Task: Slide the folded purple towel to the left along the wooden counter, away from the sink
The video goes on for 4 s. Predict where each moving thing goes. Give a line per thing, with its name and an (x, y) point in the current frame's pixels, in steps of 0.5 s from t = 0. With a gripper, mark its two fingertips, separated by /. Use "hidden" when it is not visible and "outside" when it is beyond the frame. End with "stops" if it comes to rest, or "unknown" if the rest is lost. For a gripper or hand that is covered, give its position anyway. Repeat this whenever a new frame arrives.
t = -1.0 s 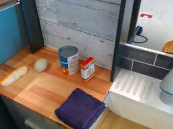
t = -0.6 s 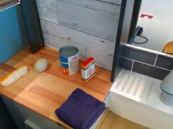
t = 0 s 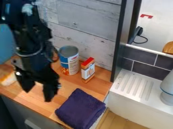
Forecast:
folded purple towel: (81, 109) (81, 109) (81, 109) (80, 109) (80, 109) (74, 107) (54, 101) (38, 96) (34, 91)
black robot gripper: (27, 92)/(48, 102) (58, 96)/(79, 105) (73, 104)/(91, 112) (79, 106)/(96, 114) (71, 107)/(88, 114) (66, 106)/(82, 112) (46, 101)/(62, 105) (30, 95)/(45, 97) (26, 91)/(42, 93)

